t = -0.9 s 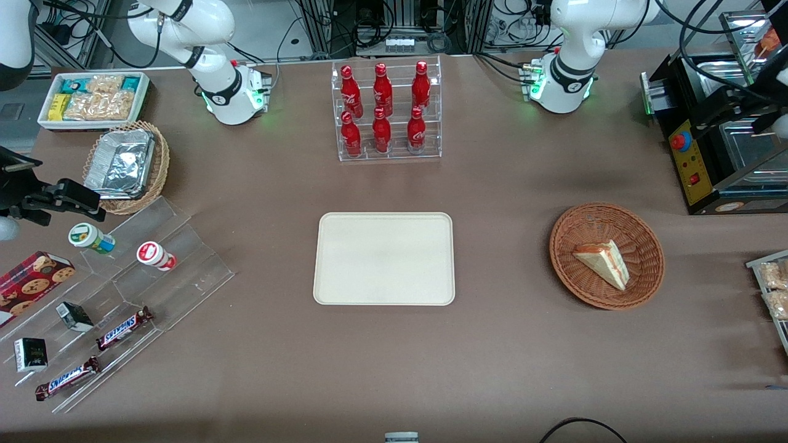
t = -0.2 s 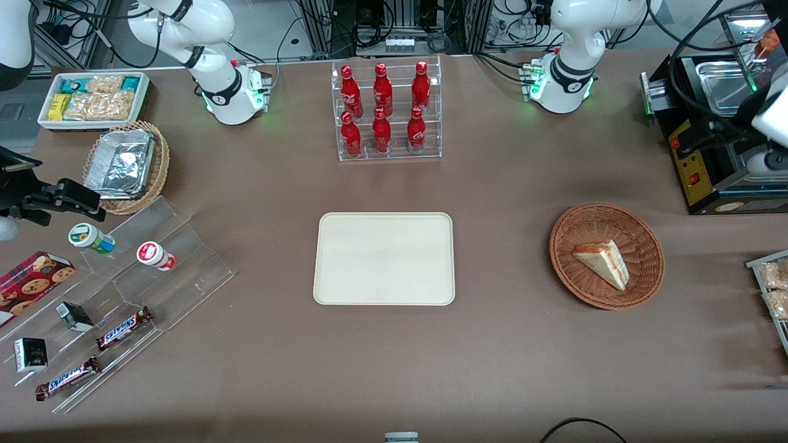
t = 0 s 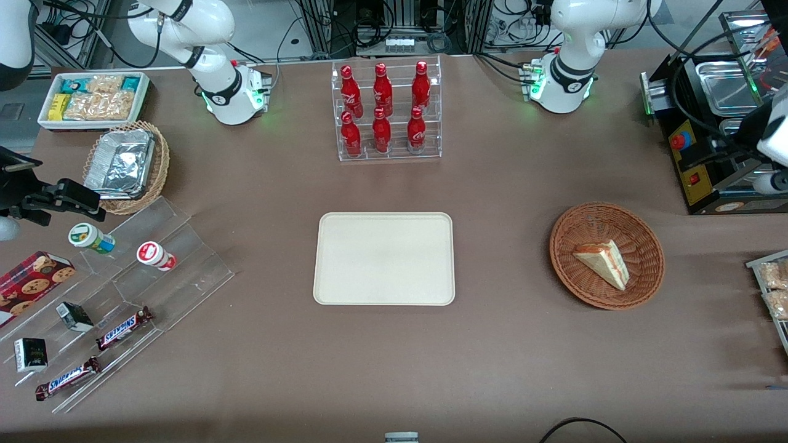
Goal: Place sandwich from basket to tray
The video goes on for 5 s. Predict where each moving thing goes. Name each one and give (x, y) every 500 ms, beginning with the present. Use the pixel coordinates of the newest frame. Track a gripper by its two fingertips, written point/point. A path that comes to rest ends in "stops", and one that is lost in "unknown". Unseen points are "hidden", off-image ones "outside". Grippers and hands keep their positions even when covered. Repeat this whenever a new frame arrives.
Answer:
triangular sandwich: (603, 262) (603, 262) (603, 262) (603, 262) (603, 262) (603, 262) (603, 262) (606, 262) (613, 260) (597, 245) (581, 230)
gripper: (684, 168)/(734, 158) (673, 208)/(709, 185) (640, 241)/(661, 214) (620, 264)/(634, 235) (602, 266)/(617, 238) (601, 261)/(617, 234) (599, 260)/(614, 234) (601, 258)/(609, 245) (612, 251)/(615, 246) (611, 230)/(616, 225) (581, 214)/(588, 209)

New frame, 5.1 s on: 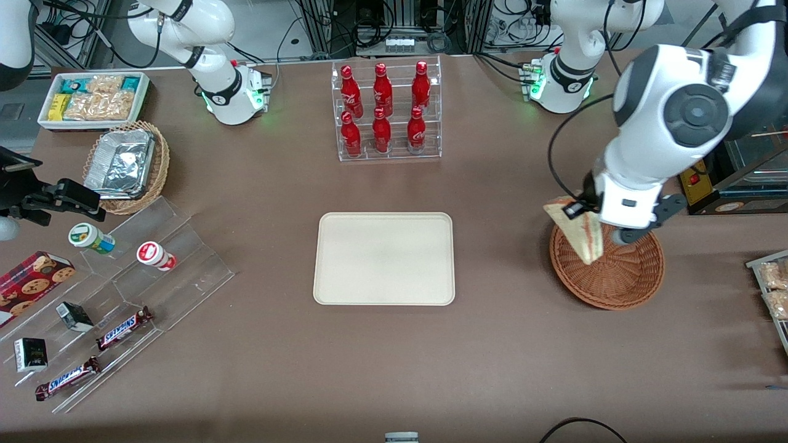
triangular sandwich: (579, 228) (518, 227) (460, 236) (427, 244) (426, 253) (424, 259) stops
gripper: (574, 212)/(581, 208) (514, 203)/(523, 200) (456, 209)/(465, 208) (428, 220)/(436, 220) (425, 233)/(433, 233) (421, 243)/(430, 242) (414, 247)/(436, 244) (409, 243)/(443, 238) (419, 226)/(457, 218) (487, 196)/(530, 180) (571, 185)/(619, 166)

